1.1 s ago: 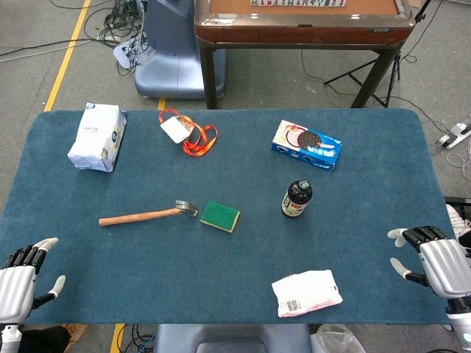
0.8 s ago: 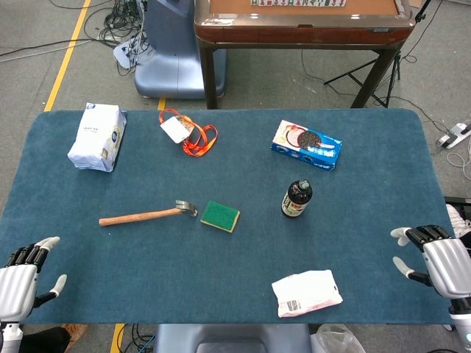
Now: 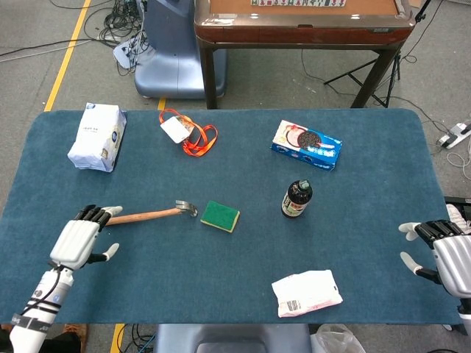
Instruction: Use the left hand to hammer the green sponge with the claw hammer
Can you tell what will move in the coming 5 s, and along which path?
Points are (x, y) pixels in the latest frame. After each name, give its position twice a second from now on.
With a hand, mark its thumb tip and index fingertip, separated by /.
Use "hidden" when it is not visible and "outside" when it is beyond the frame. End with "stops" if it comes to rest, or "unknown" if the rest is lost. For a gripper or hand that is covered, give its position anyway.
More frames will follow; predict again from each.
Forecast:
claw hammer with wooden handle: (149, 214) (149, 214) (149, 214) (149, 214) (149, 214) (149, 214) (149, 214) (149, 214) (149, 213) (153, 214) (160, 209)
left robot hand: (117, 245)/(121, 209) (149, 232)/(157, 199) (155, 226)/(160, 200) (158, 226)/(161, 203) (162, 225)/(161, 205) (161, 222)/(160, 206) (158, 220)/(158, 208) (155, 219)/(157, 209) (157, 218)/(158, 208) (163, 218)/(163, 206) (170, 213)/(171, 202)
right robot hand: (402, 254)/(400, 228) (407, 256)/(405, 230) (411, 256)/(409, 231) (411, 256)/(410, 230) (413, 258)/(412, 231) (415, 259)/(414, 232) (415, 259)/(415, 232) (416, 260)/(416, 233) (415, 260)/(415, 233) (414, 260)/(414, 232) (412, 258)/(411, 232)

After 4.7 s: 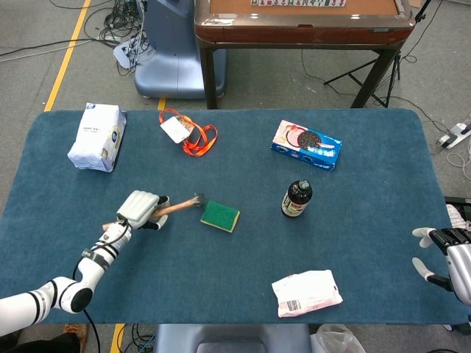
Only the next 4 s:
claw hammer with wooden handle: (155, 213) (164, 207) (182, 223) (178, 220) (174, 217) (170, 215) (160, 210) (148, 212) (146, 223)
left robot hand: (166, 216)/(166, 204) (172, 211)/(174, 200) (187, 228)/(192, 218) (185, 225)/(189, 214) (181, 222)/(184, 211) (177, 219)/(179, 208) (167, 215)/(168, 204) (157, 216)/(163, 197) (144, 222)/(150, 188)

